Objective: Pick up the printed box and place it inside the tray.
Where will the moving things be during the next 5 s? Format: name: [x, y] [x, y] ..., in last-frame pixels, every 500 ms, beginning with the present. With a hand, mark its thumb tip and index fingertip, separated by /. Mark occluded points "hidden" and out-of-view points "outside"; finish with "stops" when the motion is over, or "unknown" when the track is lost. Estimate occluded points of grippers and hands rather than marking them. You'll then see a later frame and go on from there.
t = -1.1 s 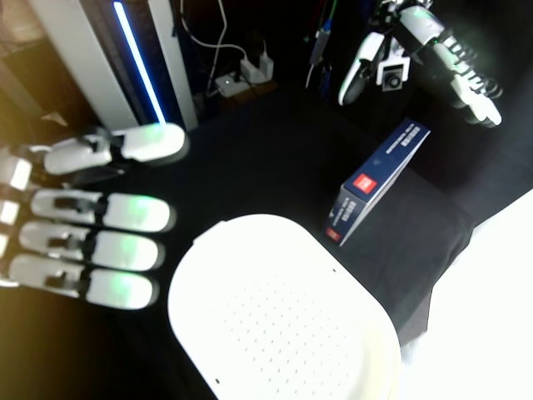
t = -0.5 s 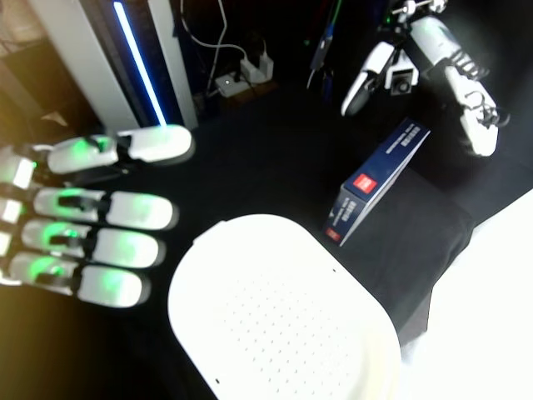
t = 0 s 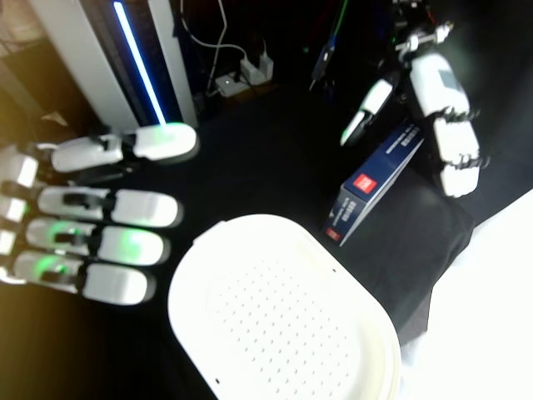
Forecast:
printed calculator box: [376, 183] [367, 185] [360, 171] [362, 142] [325, 133] [295, 131] [283, 136] [278, 137] [268, 160] [258, 216] [264, 275]
left robot hand: [133, 168]/[196, 139] [137, 167]/[198, 135] [138, 168]/[198, 137] [151, 165]/[217, 139] [210, 136]/[308, 136] [251, 125]/[352, 142] [260, 133]/[332, 153] [252, 133]/[315, 155] [232, 152]/[284, 187] [221, 199]/[268, 246] [225, 218]/[286, 248]
right robot hand: [342, 144]/[453, 195] [348, 154]/[406, 200] [360, 137]/[379, 174] [363, 93]/[389, 139] [337, 89]/[361, 136] [315, 90]/[335, 140] [305, 96]/[322, 150] [303, 86]/[336, 148] [301, 66]/[359, 128] [308, 62]/[372, 102] [318, 65]/[383, 103]

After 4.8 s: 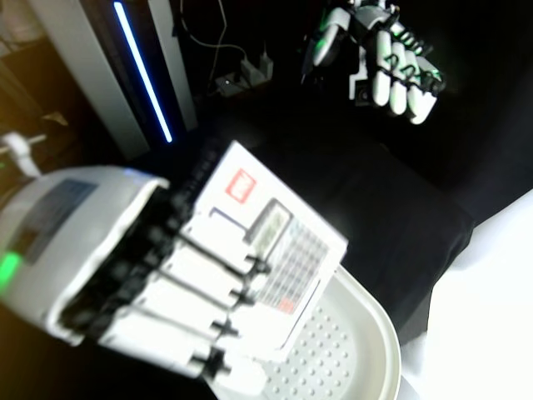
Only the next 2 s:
printed calculator box: [250, 250] [284, 312] [313, 352] [321, 353] [321, 353]
left robot hand: [218, 229]/[268, 277] [235, 202]/[312, 204] [246, 179]/[338, 153] [231, 157]/[318, 126] [222, 148]/[305, 119]
right robot hand: [317, 64]/[381, 104] [319, 67]/[387, 101] [321, 71]/[392, 98] [320, 73]/[383, 95] [318, 69]/[383, 91]

